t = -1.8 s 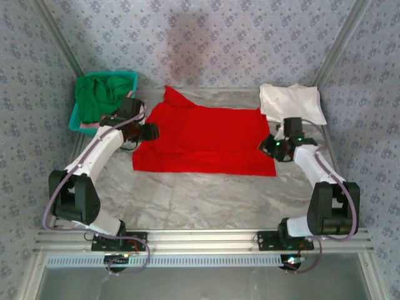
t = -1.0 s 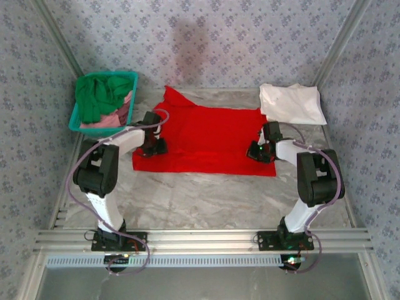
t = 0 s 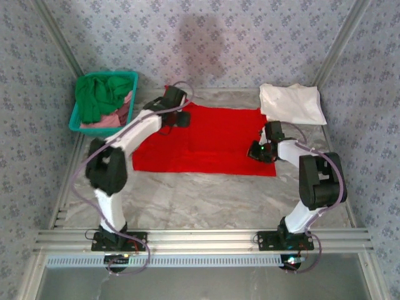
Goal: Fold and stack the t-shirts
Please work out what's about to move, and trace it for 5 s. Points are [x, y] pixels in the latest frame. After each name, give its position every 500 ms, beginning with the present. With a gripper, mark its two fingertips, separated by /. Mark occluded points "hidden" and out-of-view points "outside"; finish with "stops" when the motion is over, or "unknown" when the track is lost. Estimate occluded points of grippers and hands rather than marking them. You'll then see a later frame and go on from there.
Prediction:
red t-shirt: [201, 138] [201, 138] [202, 145] [201, 154] stops
robot's left gripper: [174, 119]/[185, 120] [145, 154]/[154, 152] [144, 164]/[152, 160] [141, 181]/[150, 176] [154, 108]/[165, 105] [158, 113]/[168, 110] [161, 117]/[170, 115] [168, 111]/[169, 111] [166, 107]/[170, 107] [160, 111]/[169, 108] [160, 113]/[167, 111]
robot's right gripper: [249, 155]/[250, 155] [247, 151]/[247, 151] [248, 162]/[248, 162] [249, 169]/[249, 169] [245, 132]/[250, 134] [251, 131]/[256, 134] [252, 130]/[257, 133] [254, 128]/[260, 131] [253, 125]/[258, 128] stops

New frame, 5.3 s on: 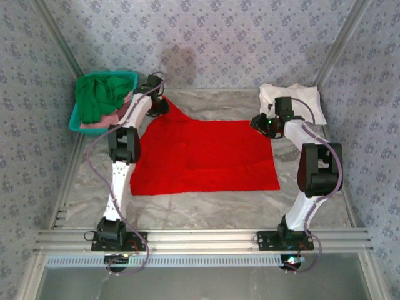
robot's left gripper: [162, 114]/[165, 113] [162, 111]/[162, 111] [163, 107]/[163, 107] [164, 98]/[164, 98] [159, 101]/[164, 101] [152, 131]/[153, 131] [150, 144]/[150, 144] [149, 118]/[151, 117] [155, 103]/[161, 101] [155, 106]/[161, 103] [159, 110]/[162, 108]
robot's right gripper: [252, 125]/[256, 129] [251, 125]/[256, 129] [255, 118]/[261, 122] [257, 115]/[264, 120] [257, 116]/[263, 120] [250, 119]/[256, 123] [245, 121]/[251, 125] [246, 118]/[252, 122] stops

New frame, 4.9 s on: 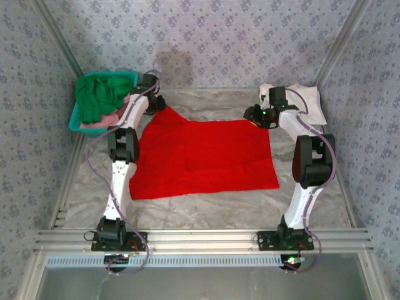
robot's left gripper: [158, 110]/[162, 108] [159, 108]/[162, 107] [161, 106]/[161, 106] [163, 101]/[163, 101] [159, 103]/[165, 100] [161, 107]/[166, 105] [164, 106]/[164, 106] [163, 101]/[163, 101] [158, 96]/[166, 93] [159, 107]/[167, 104] [164, 106]/[167, 105]

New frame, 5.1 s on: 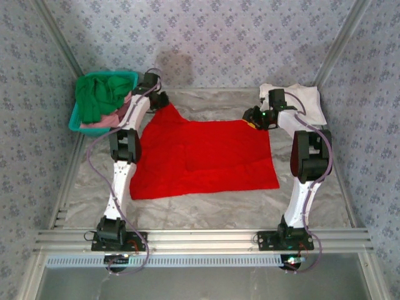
robot's left gripper: [165, 105]/[166, 104] [166, 102]/[166, 102] [165, 101]/[165, 101] [161, 97]/[167, 94] [161, 107]/[170, 103] [166, 106]/[168, 106] [168, 104]/[171, 103] [169, 104]/[170, 104] [172, 104]/[172, 104] [170, 93]/[170, 93] [168, 105]/[168, 105]
robot's right gripper: [243, 119]/[249, 123] [244, 118]/[249, 122] [244, 118]/[249, 122] [244, 118]/[249, 122] [243, 117]/[248, 122] [243, 118]/[248, 122] [243, 118]/[248, 122] [243, 117]/[248, 122] [244, 117]/[249, 122] [258, 116]/[264, 121] [260, 116]/[267, 121]

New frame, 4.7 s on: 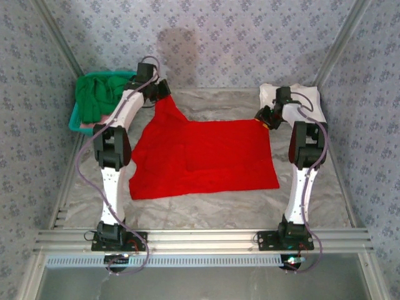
red t-shirt: [200, 154] [200, 155] [201, 156] [201, 156] [201, 156] [201, 156] [200, 156] [200, 155] [201, 156] [202, 157] [203, 163]
robot's left gripper: [168, 93]/[168, 93] [167, 110]/[167, 110] [163, 103]/[163, 103] [159, 110]/[159, 110] [155, 110]/[155, 110] [155, 111]/[155, 111] [155, 109]/[155, 109] [150, 109]/[150, 109] [150, 113]/[150, 113] [158, 126]/[158, 126] [156, 153]/[156, 153]
robot's right gripper: [258, 119]/[264, 124] [261, 116]/[268, 121] [260, 116]/[266, 120] [258, 117]/[266, 122] [257, 117]/[265, 123] [256, 123]/[265, 130] [257, 120]/[264, 127] [259, 120]/[259, 120] [261, 112]/[262, 112] [264, 116]/[264, 116] [265, 123]/[266, 123]

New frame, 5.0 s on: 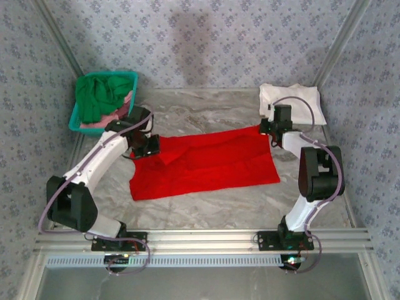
red t-shirt: [202, 163] [203, 164] [203, 166] [203, 166] [205, 163] [208, 157] [211, 156] stops
robot's left gripper: [156, 152]/[156, 152] [155, 159]/[155, 159] [153, 170]/[161, 167] [153, 165]/[161, 162] [157, 162]/[162, 160] [178, 124]/[182, 123] [176, 110]/[182, 109] [169, 121]/[174, 118] [185, 117]/[189, 116] [193, 109]/[197, 109] [186, 133]/[190, 132]
robot's right gripper: [265, 123]/[265, 123] [270, 124]/[271, 124] [281, 132]/[289, 135] [255, 140]/[257, 140] [251, 147]/[253, 147] [249, 171]/[251, 172] [246, 162]/[249, 164] [224, 142]/[225, 142] [226, 153]/[226, 153] [222, 147]/[224, 149] [222, 115]/[225, 116]

